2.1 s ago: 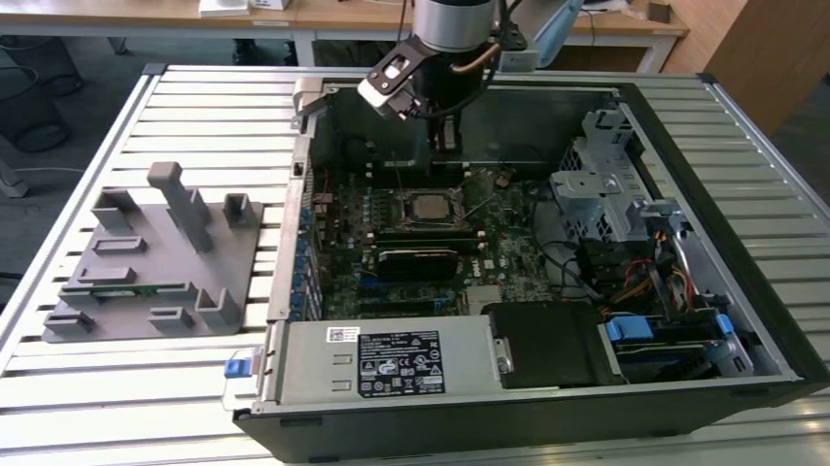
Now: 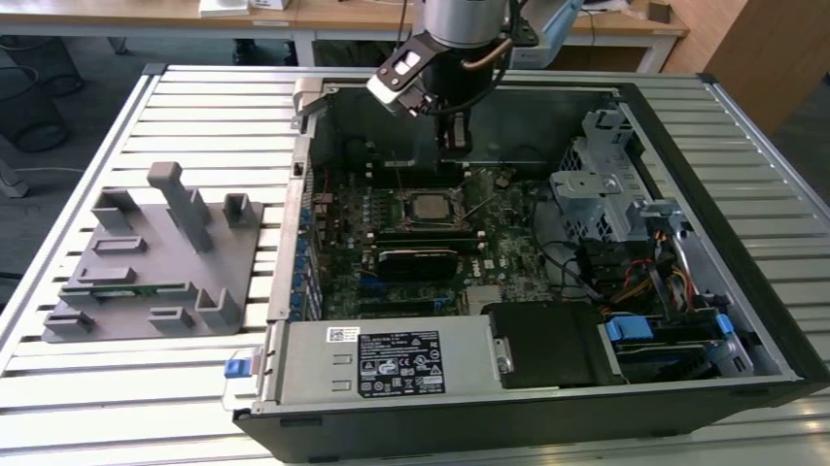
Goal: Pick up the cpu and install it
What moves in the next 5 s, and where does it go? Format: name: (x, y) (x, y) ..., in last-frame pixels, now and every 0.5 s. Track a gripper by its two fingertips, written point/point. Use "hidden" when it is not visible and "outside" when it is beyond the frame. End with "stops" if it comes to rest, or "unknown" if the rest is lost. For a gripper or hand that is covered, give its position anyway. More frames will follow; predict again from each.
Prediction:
gripper: (443, 177)/(443, 177) (443, 176)/(443, 176) (444, 175)/(443, 174) (444, 175)/(444, 174) (444, 175)/(444, 174) (448, 175)/(448, 174) (453, 175)/(452, 174) (456, 175)/(456, 174) (459, 175)/(459, 174) (462, 175)/(462, 174) (467, 175)/(467, 174)

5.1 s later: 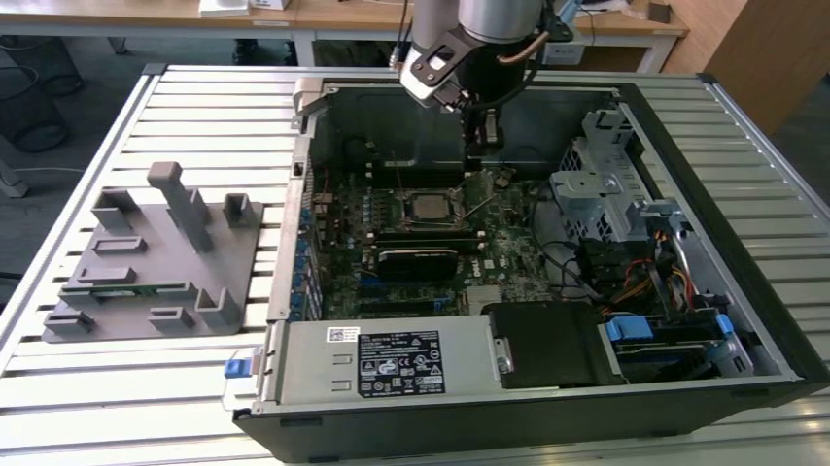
gripper: (468, 175)/(468, 174) (469, 177)/(469, 177) (474, 178)/(473, 178) (478, 179)/(478, 179) (479, 180)/(479, 180) (480, 180)/(480, 180) (484, 180)/(483, 180) (486, 180)/(486, 180) (489, 180)/(489, 180) (493, 180)/(492, 180) (496, 180)/(496, 180)

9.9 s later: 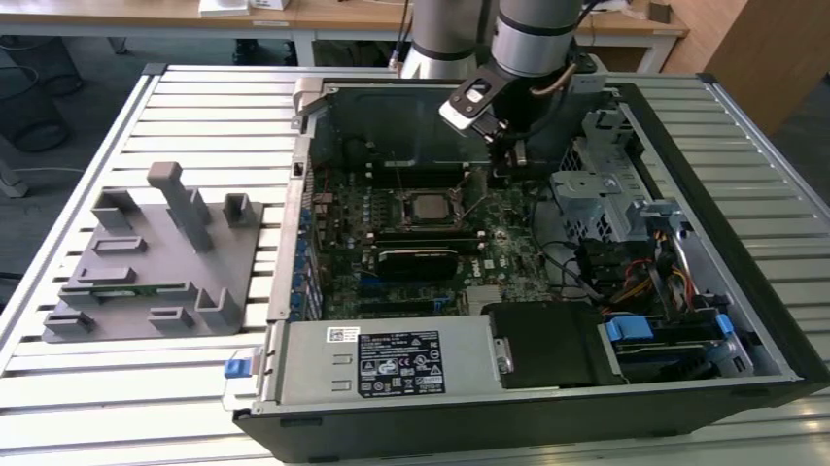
metal CPU socket load plate: (473, 192) (472, 191) (472, 191) (471, 191) (470, 190) (469, 189) (464, 189) (459, 188) (447, 190) (431, 206) (431, 206)
gripper: (492, 190)/(492, 190) (490, 190)/(490, 190) (488, 190)/(488, 190) (488, 191)/(488, 190) (487, 191)/(487, 190) (485, 191)/(484, 190) (479, 191)/(479, 190) (472, 191)/(471, 191) (465, 191)/(465, 191) (461, 191)/(461, 191) (457, 191)/(457, 191)

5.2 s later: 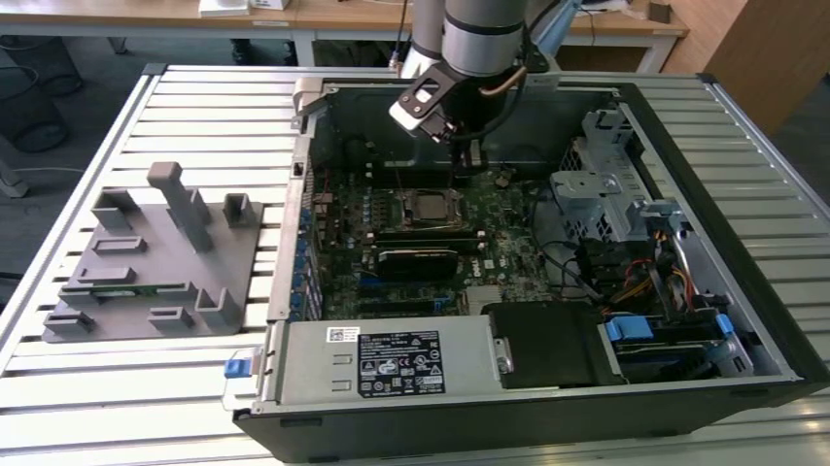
gripper: (455, 191)/(455, 191) (454, 192)/(453, 191) (452, 192)/(452, 191) (448, 192)/(448, 191) (443, 192)/(443, 192) (438, 192)/(438, 192) (432, 192)/(432, 192) (422, 194)/(422, 193) (419, 196)/(419, 196) (418, 200)/(418, 199) (418, 203)/(417, 203)

